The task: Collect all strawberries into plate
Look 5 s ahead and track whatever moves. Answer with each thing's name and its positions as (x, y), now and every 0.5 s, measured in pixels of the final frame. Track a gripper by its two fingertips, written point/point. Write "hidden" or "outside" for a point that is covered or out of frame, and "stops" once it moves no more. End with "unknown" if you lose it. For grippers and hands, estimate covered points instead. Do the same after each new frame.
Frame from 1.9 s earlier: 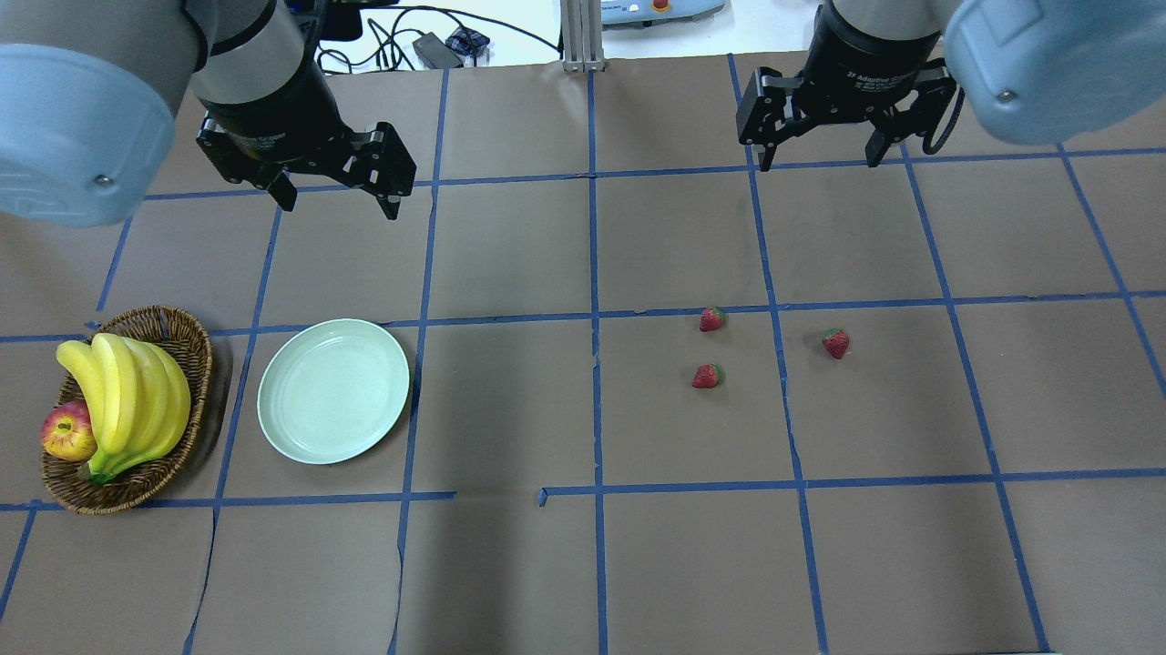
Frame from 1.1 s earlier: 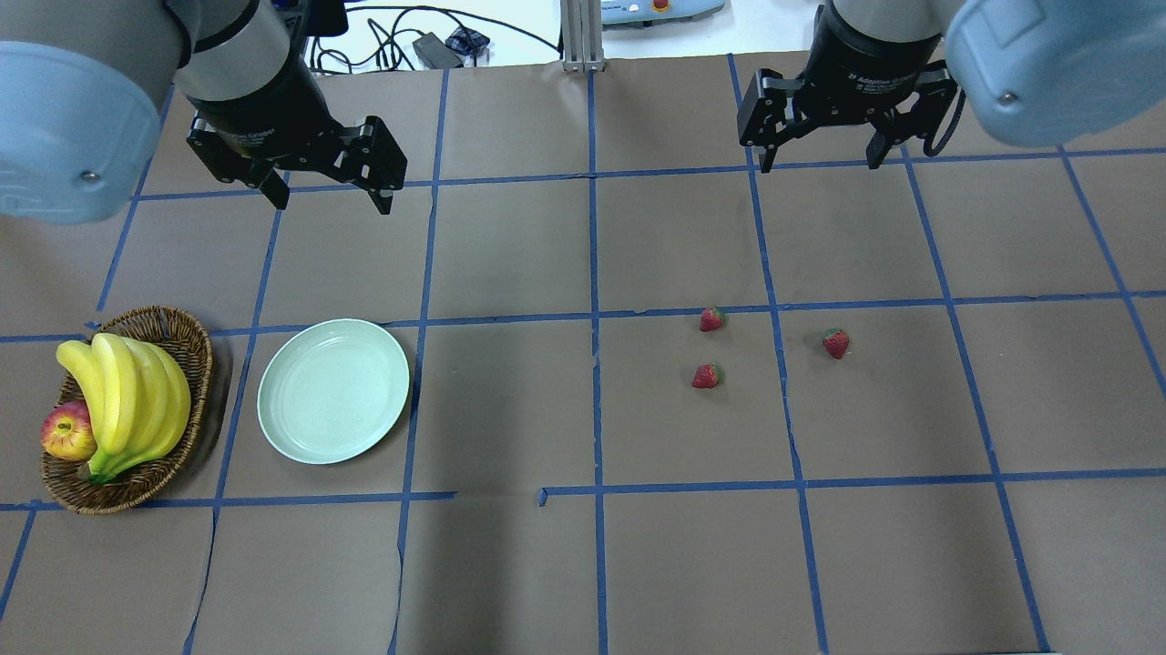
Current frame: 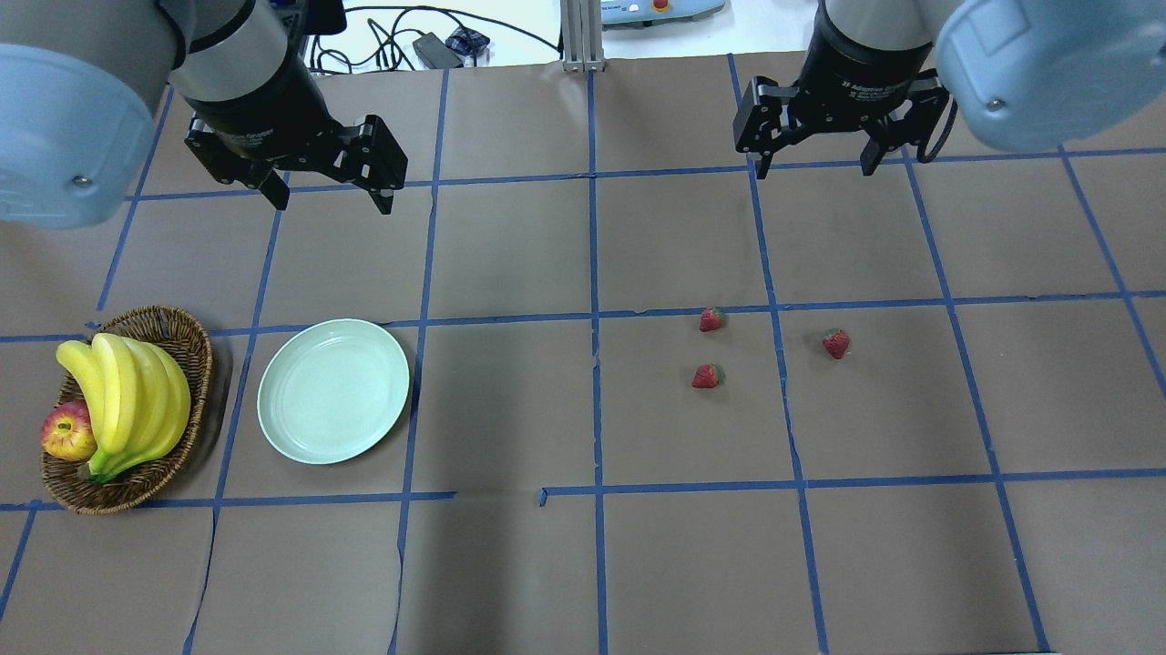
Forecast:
red strawberry: (836, 342) (836, 342) (836, 342) (836, 342) (836, 342) (836, 342) (838, 337) (766, 303) (629, 321) (569, 365) (547, 393)
robot's right gripper: (764, 170)/(861, 167) (768, 200)/(859, 199) (794, 274)/(873, 275) (822, 337)/(890, 333) (814, 351)/(876, 346) (813, 346)/(865, 340) (824, 341)/(847, 338) (749, 301)/(772, 301) (614, 316)/(638, 317) (554, 373)/(578, 373) (533, 390)/(573, 390)

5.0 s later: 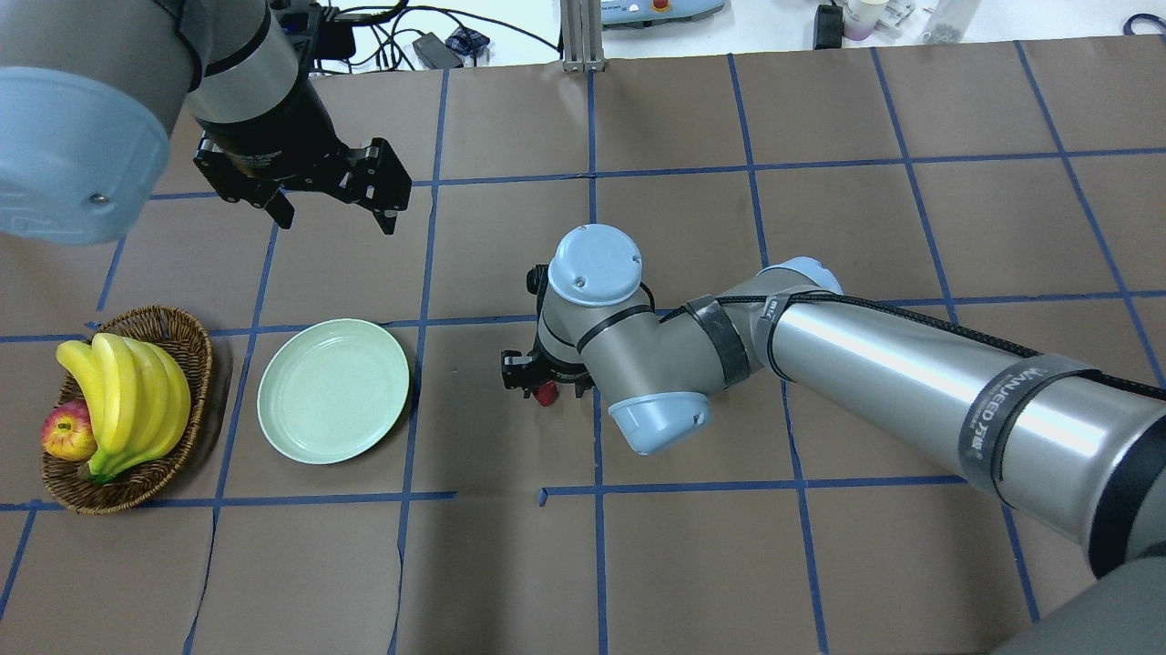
red strawberry: hidden hidden (712, 318) (712, 318) (712, 315) (639, 305) (566, 315) (515, 353) (495, 379) (508, 392) (509, 392)
robot's right gripper: (533, 389)/(574, 389) (573, 346)/(639, 348) (662, 312)/(728, 320) (689, 316)/(750, 325) (705, 320)/(730, 324) (649, 293)/(670, 296) (537, 311)/(559, 313) (484, 367)/(506, 369) (469, 372)/(516, 374) (553, 327)/(622, 331) (668, 349)/(735, 344)

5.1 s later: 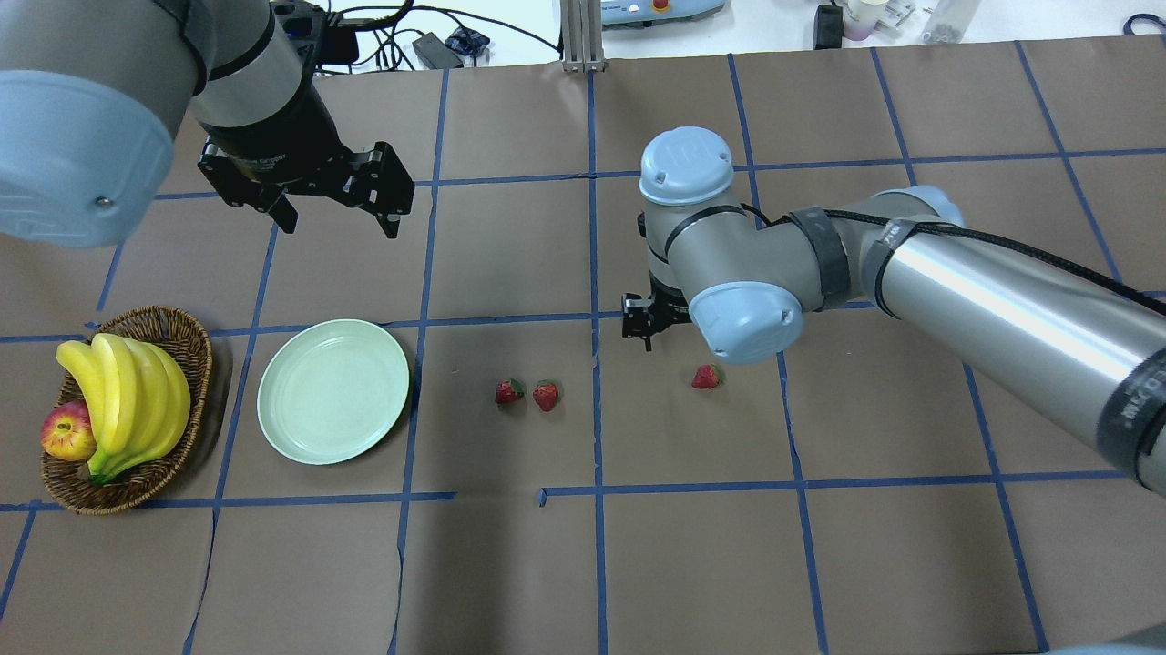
red strawberry: (707, 377) (708, 376) (714, 375) hidden hidden hidden (532, 338) stops
robot's right gripper: (681, 356)/(748, 351) (692, 384)/(746, 380) (700, 386)/(728, 385) (697, 361)/(716, 360) (607, 349)/(625, 349) (526, 341)/(545, 342) (513, 349)/(540, 350) (506, 335)/(570, 339) (623, 262)/(701, 267) (778, 173)/(868, 176) (834, 149)/(932, 150)

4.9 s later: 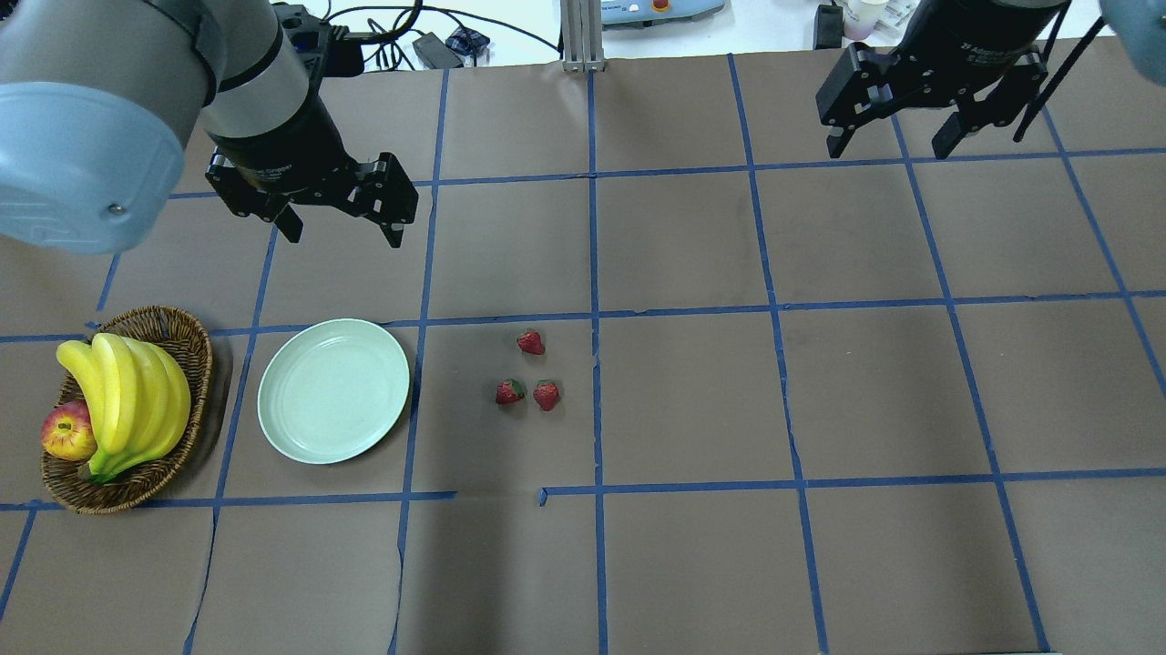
red strawberry: (530, 342) (530, 342) (530, 342) (530, 342) (530, 342) (530, 342) (530, 342) (529, 340) (527, 335) (473, 341) (422, 355)
robot's left gripper: (302, 236)/(395, 239) (303, 238)/(395, 241) (315, 240)/(405, 242) (407, 272)/(483, 262) (460, 291)/(527, 278) (485, 295)/(548, 284) (499, 325)/(558, 316) (511, 348)/(545, 344) (517, 341)/(539, 339) (469, 342)/(493, 342) (375, 370)/(398, 372)
robot's right gripper: (832, 151)/(928, 153) (804, 174)/(897, 172) (794, 182)/(892, 181) (791, 183)/(889, 182) (777, 199)/(872, 193) (767, 202)/(861, 196) stops

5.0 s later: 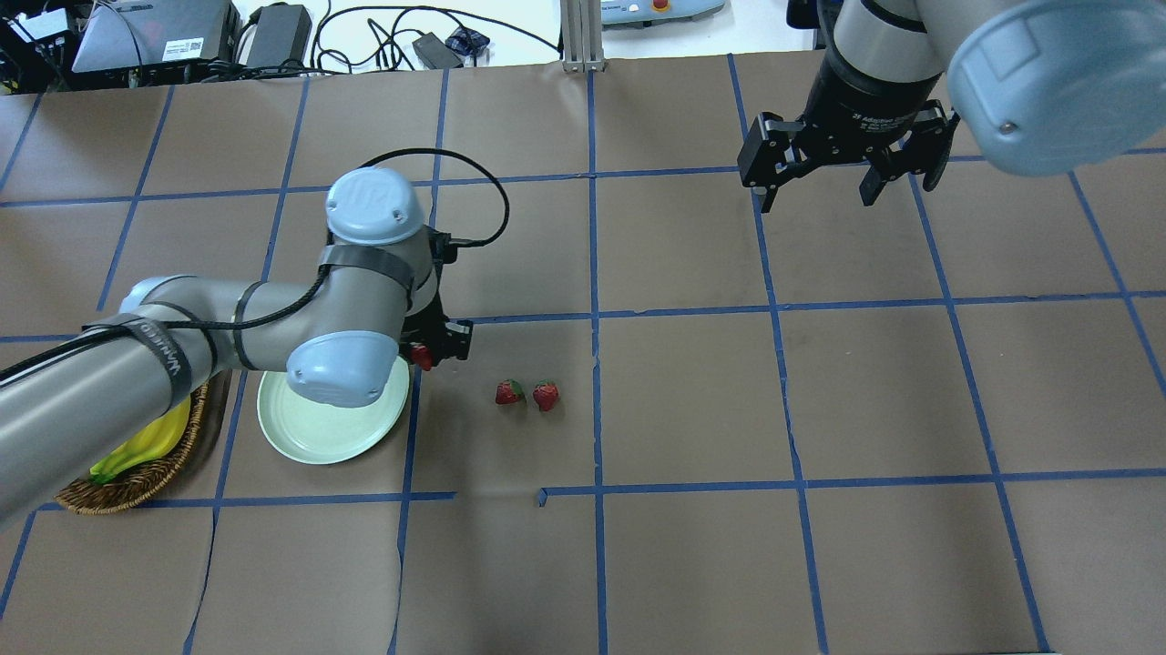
red strawberry: (508, 391) (508, 391) (508, 391) (508, 391) (508, 391) (508, 391) (502, 385) (488, 376) (390, 373) (375, 382) hidden
red strawberry: (421, 355) (359, 384) hidden hidden hidden hidden hidden hidden hidden hidden hidden
robot's left gripper: (373, 370)/(397, 373) (325, 385)/(372, 389) (364, 353)/(433, 346) (441, 382)/(496, 341) (479, 401)/(525, 357) (487, 405)/(523, 369) (496, 398)/(514, 380) (454, 375)/(475, 361) (369, 376)/(394, 366) (362, 384)/(413, 361) (450, 376)/(515, 355)

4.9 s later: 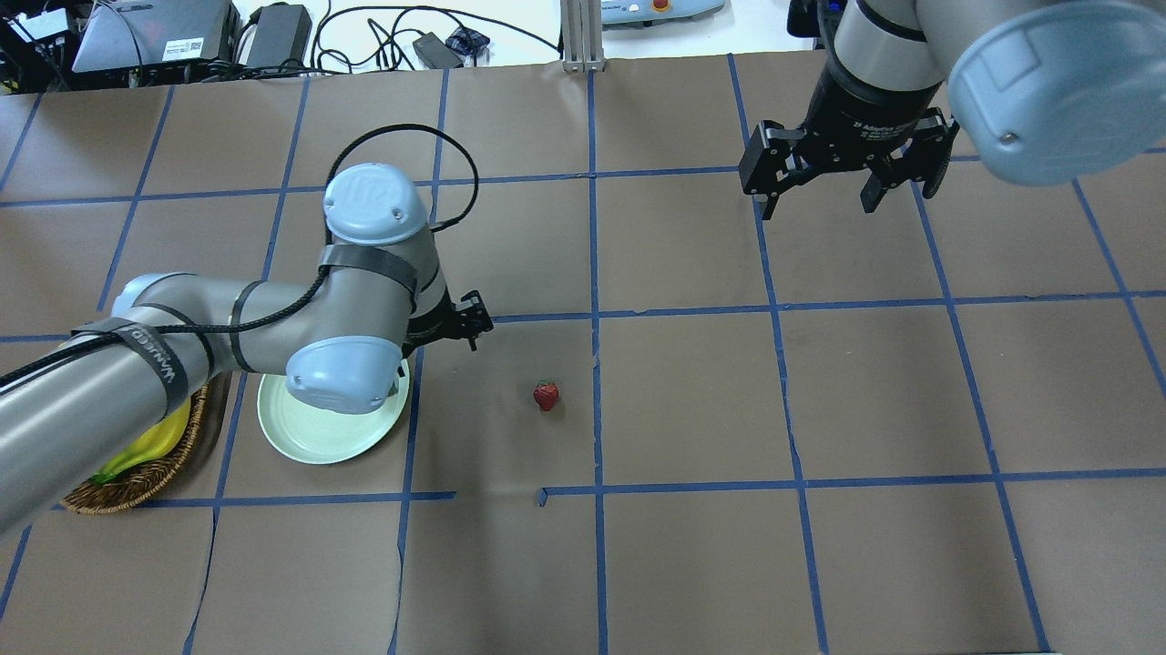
red strawberry: (547, 395) (547, 395) (537, 397) (531, 383) hidden hidden hidden (310, 428) (321, 435) stops
robot's left gripper: (424, 371)/(489, 348) (496, 398)/(556, 383) (517, 409)/(550, 401) (524, 400)/(545, 396) (469, 370)/(490, 368) (367, 376)/(388, 376) (320, 386)/(344, 386) (299, 311)/(367, 314) (333, 212)/(417, 214) (252, 183)/(347, 186) (238, 189)/(334, 188)

